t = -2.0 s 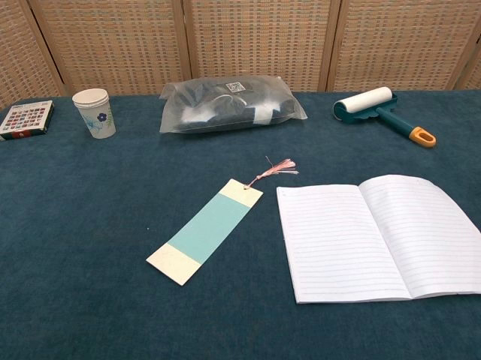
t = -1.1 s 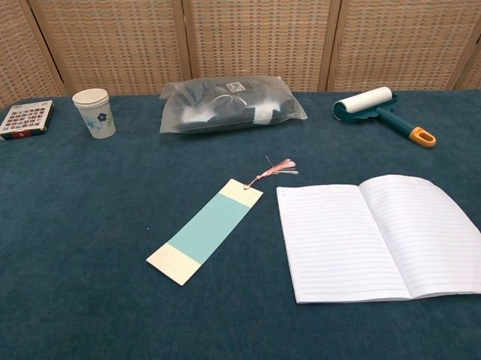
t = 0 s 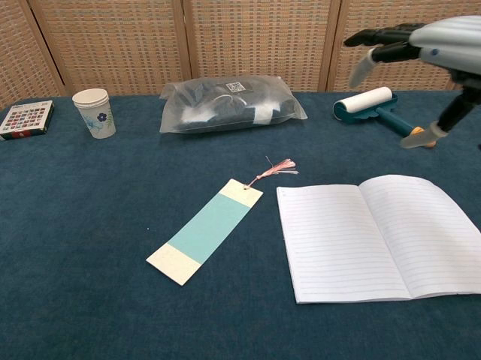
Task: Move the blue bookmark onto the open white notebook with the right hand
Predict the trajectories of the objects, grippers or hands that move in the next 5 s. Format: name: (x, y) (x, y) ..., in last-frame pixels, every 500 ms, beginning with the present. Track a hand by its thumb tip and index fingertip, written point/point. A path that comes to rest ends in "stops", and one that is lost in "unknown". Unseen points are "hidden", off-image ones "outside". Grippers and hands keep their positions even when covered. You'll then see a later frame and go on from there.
silver five-fingered robot hand: (402, 144)/(352, 85) (298, 194)/(249, 157) (268, 227)/(222, 198) (249, 232)/(201, 209) (240, 231)/(196, 210) (243, 235)/(196, 215) (240, 238)/(191, 217) (240, 241)/(192, 220) (238, 241)/(189, 221) stops

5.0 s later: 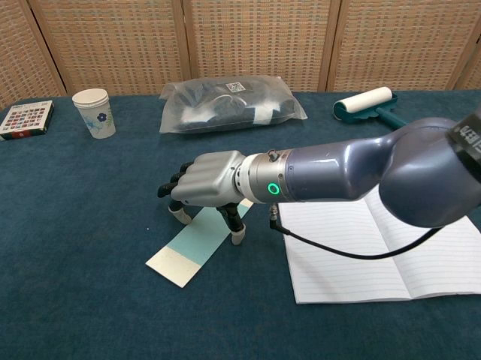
blue bookmark with pink tassel: (207, 229) (209, 232) (204, 230) (227, 209) (253, 203) (276, 207) (299, 216) (310, 226) (309, 226) (334, 220) (337, 223)
silver five-fingered robot hand: (235, 243)/(189, 223) (231, 245)/(188, 227) (226, 245)/(182, 227) (250, 224)/(205, 205) (275, 219)/(229, 198) (299, 223)/(251, 203) (325, 230)/(274, 213) (337, 235)/(283, 224) (337, 232)/(284, 224) (362, 226)/(311, 220) (365, 229)/(313, 223)

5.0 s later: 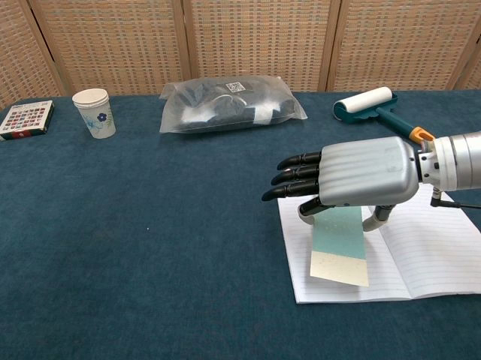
blue bookmark with pink tassel: (337, 223) (348, 227) (349, 233) (346, 237) (346, 237) (346, 237) (346, 237) (346, 237) (346, 237) (346, 239) (350, 240)
silver five-fingered robot hand: (365, 229)/(313, 223) (376, 230)/(325, 226) (382, 233)/(322, 228) (386, 228)/(295, 214) (383, 197)/(299, 154) (357, 196)/(283, 135) (335, 210)/(268, 144) (333, 224)/(268, 157) (335, 240)/(269, 172) (337, 248)/(270, 183) (343, 251)/(272, 189)

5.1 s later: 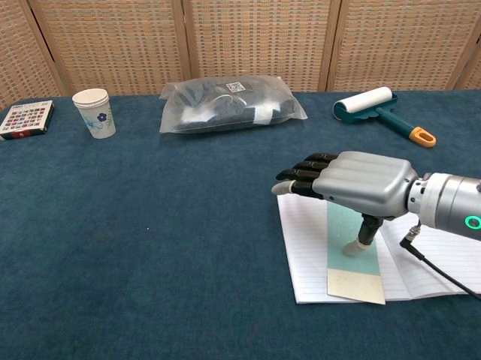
blue bookmark with pink tassel: (351, 240) (354, 239) (358, 240) (359, 241) (362, 240) (365, 239) (369, 239) (371, 240) (371, 240) (370, 234) (370, 234)
silver five-fingered robot hand: (344, 252)/(273, 191) (349, 250)/(276, 196) (352, 252)/(277, 202) (354, 253)/(277, 208) (356, 253)/(280, 211) (360, 252)/(285, 215) (365, 253)/(287, 215) (370, 253)/(286, 207) (370, 252)/(288, 207) (379, 238)/(293, 193) (388, 207)/(310, 143)

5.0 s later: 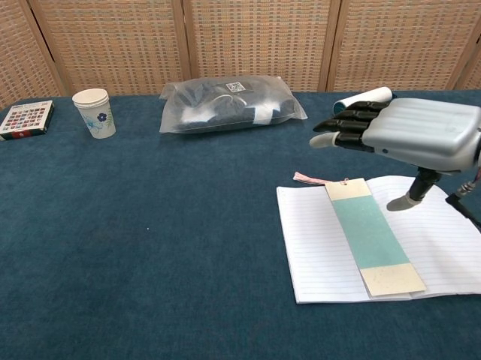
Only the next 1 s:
silver five-fingered robot hand: (388, 207)/(310, 143) (416, 200)/(356, 119) (479, 176)/(457, 92)

